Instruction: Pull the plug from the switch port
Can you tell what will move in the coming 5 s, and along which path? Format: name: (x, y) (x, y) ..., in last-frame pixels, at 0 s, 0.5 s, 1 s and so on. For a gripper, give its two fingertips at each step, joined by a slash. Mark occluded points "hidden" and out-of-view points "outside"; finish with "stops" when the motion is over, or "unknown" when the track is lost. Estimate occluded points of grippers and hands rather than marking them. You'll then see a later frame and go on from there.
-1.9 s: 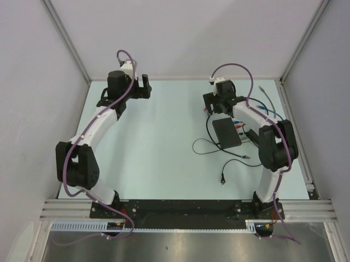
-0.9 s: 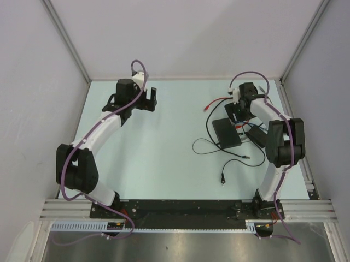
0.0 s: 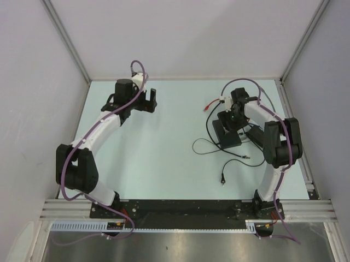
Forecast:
black network switch: (227, 133) (221, 134) (208, 134) (187, 128) (187, 128) (187, 128) (187, 129) (187, 130) (185, 129) stops
blue ethernet cable: (267, 120) (263, 122) (252, 124) (235, 123) (235, 123) (235, 123) (235, 124) (235, 124) stops
red ethernet cable: (234, 111) (230, 111) (223, 111) (208, 110) (208, 110) (208, 110) (208, 110) (208, 111) (209, 114) stops
black ethernet cable: (237, 124) (232, 126) (223, 127) (205, 123) (205, 123) (205, 123) (205, 124) (204, 125) stops
grey ethernet cable: (265, 115) (261, 118) (251, 124) (233, 124) (233, 124) (233, 124) (233, 125) (232, 126) (228, 130) (225, 132) (225, 132)
black power adapter with cord: (256, 136) (255, 138) (249, 142) (238, 143) stops
robot's left gripper: (140, 99)/(156, 104) (139, 101)/(155, 106) (138, 102)/(154, 106) (138, 105)/(154, 110) (156, 113)/(156, 113) (168, 132)/(168, 132) (179, 143)/(179, 143) (180, 145)/(180, 145) (173, 140)/(173, 140) (159, 98)/(170, 103) (130, 99)/(143, 106)
robot's right gripper: (225, 134)/(236, 130) (224, 135)/(235, 132) (210, 138)/(218, 136) (187, 131)/(197, 128) (197, 106)/(207, 103) (189, 110)/(192, 110) (191, 115)/(193, 115) (190, 116)/(193, 116) (193, 116)/(197, 116) (187, 99)/(196, 88) (196, 97)/(188, 80)

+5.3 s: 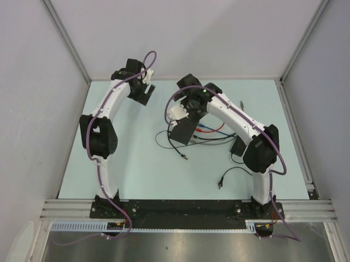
robot's left gripper: (131, 98)/(145, 104) (150, 101)/(161, 106) (177, 116)/(177, 116) (179, 123)/(179, 123) (177, 125)/(177, 125) (177, 125)/(177, 125) (178, 125)/(178, 125) (171, 117)/(178, 121) (174, 123)/(179, 125) (174, 124)/(177, 125) (175, 119)/(178, 120)
robot's right gripper: (202, 108)/(192, 93) (202, 99)/(211, 91) (205, 107)/(211, 107) (203, 128)/(207, 128) (201, 127)/(204, 127) (201, 127)/(201, 127) (200, 127)/(200, 127) (197, 126)/(200, 127) (198, 126)/(199, 127) (198, 127)/(198, 127) (195, 125)/(198, 127)

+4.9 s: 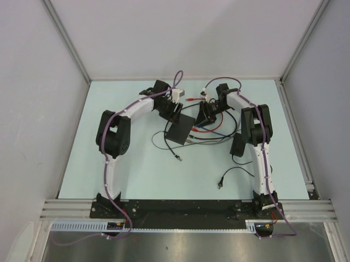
blue ethernet cable: (229, 125) (229, 125) (229, 125) (229, 125) (229, 125) (230, 127) (230, 126) (234, 124) (247, 118) (255, 112) (253, 110)
robot's left gripper: (172, 120)/(179, 123) (181, 128)/(181, 128) (181, 128)/(181, 128) (181, 128)/(181, 128) (181, 128)/(181, 128) (182, 126)/(182, 126) (180, 116)/(180, 116) stops
robot's right gripper: (195, 125)/(198, 127) (195, 125)/(198, 126) (194, 124)/(196, 125) (195, 125)/(196, 125) (196, 125)/(197, 125) (199, 127)/(202, 126) (234, 112)/(238, 111) (245, 124)/(249, 123) (255, 119)/(255, 119) (272, 98)/(272, 98) (256, 102)/(264, 99)

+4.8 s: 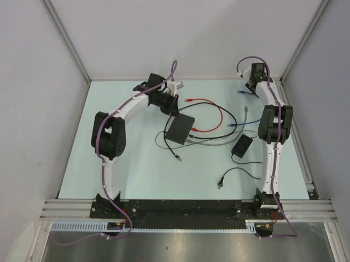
robot's left gripper: (180, 116)/(180, 116) (180, 116)/(180, 117) (179, 117)/(180, 118) (180, 118)/(181, 118) (180, 118)/(180, 118) (180, 119)/(181, 119) (179, 120)/(180, 120) (177, 120)/(179, 121) (171, 115)/(179, 119) (174, 122)/(176, 123) (176, 129)/(176, 129)
robot's right gripper: (263, 95)/(268, 90) (260, 111)/(268, 111) (259, 116)/(263, 116) (258, 116)/(263, 116) (258, 117)/(265, 117) (261, 116)/(267, 117) (270, 113)/(270, 113) (270, 106)/(273, 106) (217, 94)/(225, 94) (198, 120)/(203, 122) (194, 125)/(197, 126)

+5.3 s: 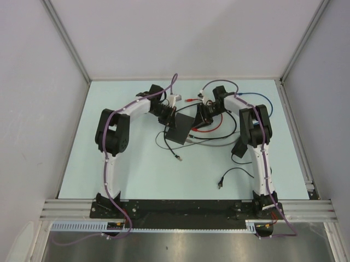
red ethernet cable: (208, 115) (208, 115) (208, 115) (208, 115) (208, 115) (208, 115) (209, 115) (211, 114) (219, 113) (230, 111) (255, 103)
robot's right gripper: (192, 127)/(195, 128) (192, 128)/(194, 129) (192, 129)/(194, 129) (192, 129)/(194, 130) (193, 130)/(194, 130) (193, 129)/(194, 129) (198, 130)/(198, 130) (201, 127)/(201, 127) (216, 117)/(217, 117) (227, 134)/(227, 134) (256, 114)/(256, 113)

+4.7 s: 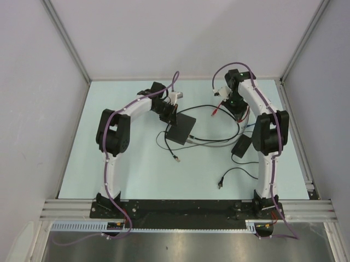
red ethernet cable: (234, 108) (271, 100) (263, 100) (260, 102) (261, 105) stops
black ethernet cable: (200, 128) (200, 128) (200, 128) (200, 128) (200, 128) (200, 128) (198, 124) (197, 120) stops
grey ethernet cable: (226, 135) (226, 135) (226, 135) (226, 135) (226, 135) (226, 135) (227, 131) (229, 127) stops
robot's left gripper: (177, 126)/(177, 126) (178, 126)/(178, 126) (178, 126)/(178, 126) (178, 126)/(178, 126) (172, 122)/(176, 124) (165, 135)/(165, 135) (167, 138)/(167, 138) (164, 132)/(167, 133) (174, 116)/(175, 116) (177, 125)/(177, 125) (176, 127)/(176, 127)
robot's right gripper: (239, 121)/(239, 120) (265, 110)/(266, 109) (252, 109)/(252, 109) (247, 115)/(253, 115) (217, 114)/(218, 113) (198, 132)/(198, 132) (191, 122)/(191, 122) (193, 117)/(199, 116) (194, 118)/(198, 119) (191, 125)/(194, 126) (189, 128)/(191, 129)

